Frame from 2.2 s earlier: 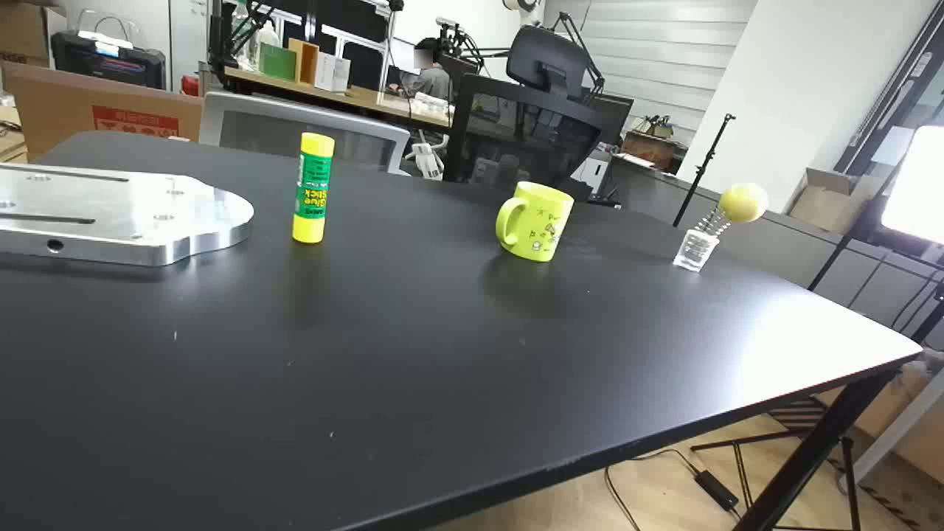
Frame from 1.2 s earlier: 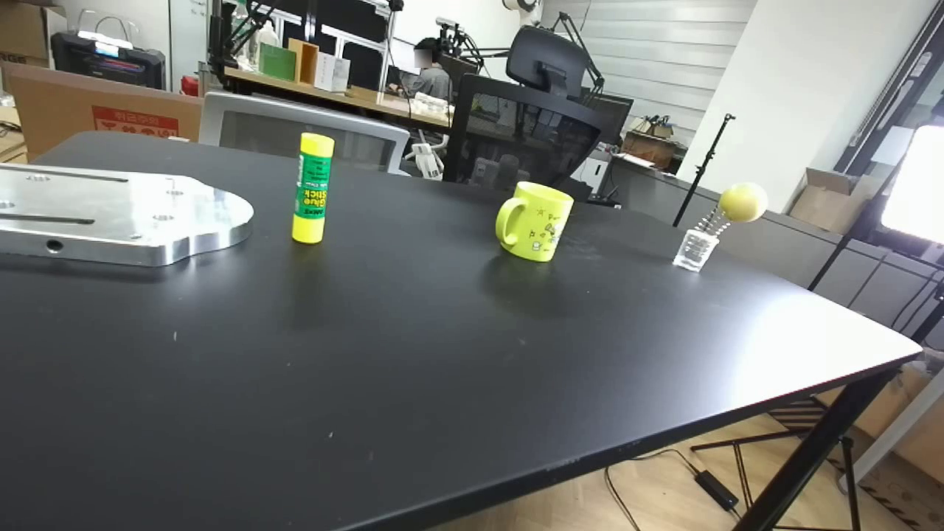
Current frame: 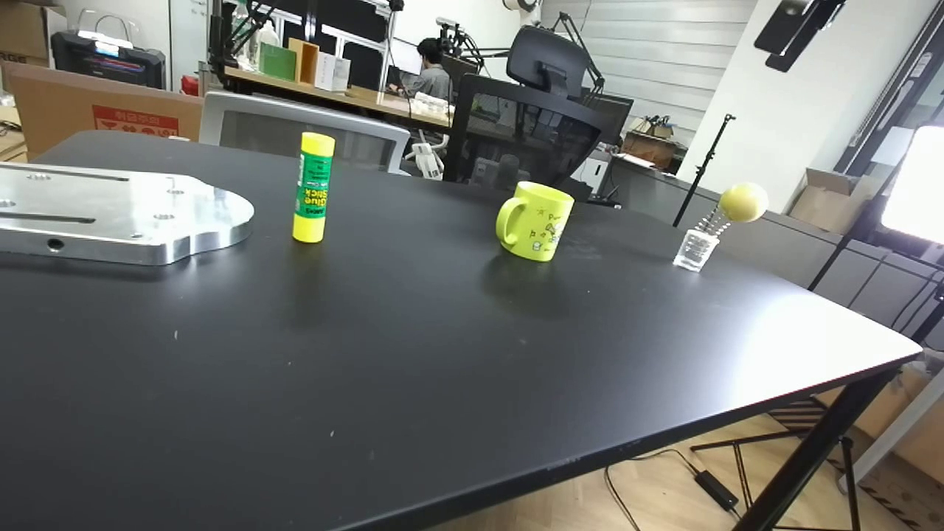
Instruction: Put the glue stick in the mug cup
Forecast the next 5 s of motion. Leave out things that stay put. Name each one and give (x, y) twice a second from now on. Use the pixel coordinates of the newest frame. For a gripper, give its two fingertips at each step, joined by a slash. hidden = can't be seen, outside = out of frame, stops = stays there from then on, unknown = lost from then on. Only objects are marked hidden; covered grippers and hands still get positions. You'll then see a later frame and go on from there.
gripper: (774, 66)/(767, 49) (770, 67)/(762, 52) (668, 76)/(653, 65) (524, 58)/(499, 47) (457, 54)/(428, 45) (459, 57)/(430, 48) (435, 76)/(409, 73) (371, 80)/(345, 83) (326, 100)/(303, 114) (324, 128)/(306, 148) (331, 161)/(321, 174)

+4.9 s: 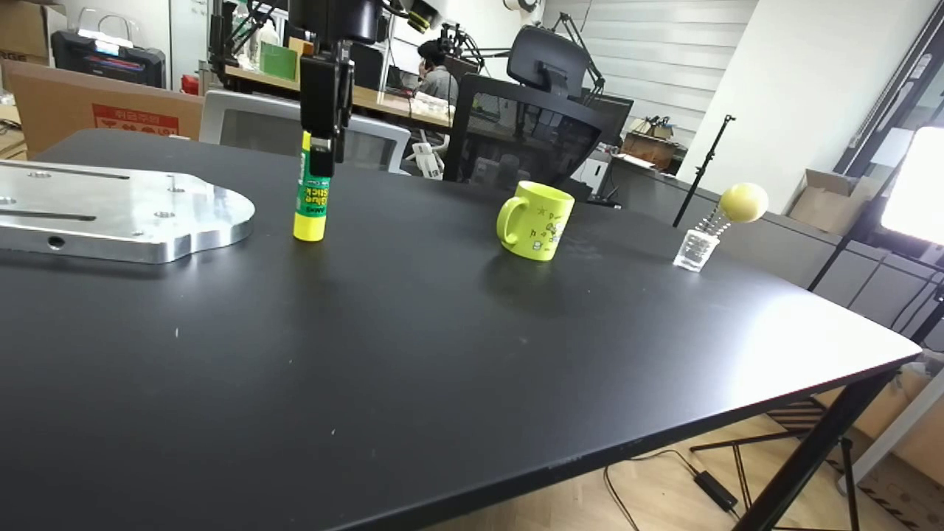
yellow and green glue stick: (313, 187) (313, 187) (311, 186) (308, 185) (310, 185) (311, 183) (312, 181) (335, 155) (384, 102) (433, 54) (487, 83)
gripper: (329, 160)/(319, 174) (327, 142)/(324, 144) (329, 94)/(325, 96) (334, 96)/(321, 102) (328, 126)/(311, 140) (326, 150)/(312, 169) (319, 169)/(313, 179) (310, 135)/(303, 142) (345, 45)/(339, 49) (441, 39)/(436, 40) (492, 73)/(489, 73)

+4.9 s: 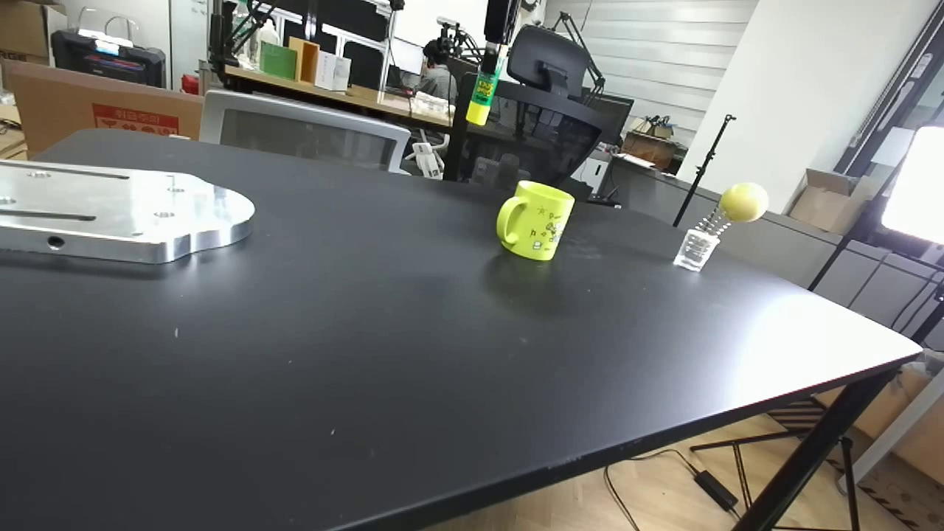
yellow and green glue stick: (487, 84) (487, 78) (484, 78) (482, 75) (473, 61) (472, 64) (473, 67) (502, 71) (530, 81) (544, 109) (549, 137)
gripper: (490, 73)/(487, 73) (489, 64)/(486, 63) (487, 64)/(485, 63) (485, 61)/(482, 61) (478, 42)/(475, 43) (477, 47)/(473, 47) (477, 50)/(474, 50) (490, 55)/(488, 54) (535, 65)/(537, 62) (551, 98)/(554, 96) (547, 128)/(549, 127)

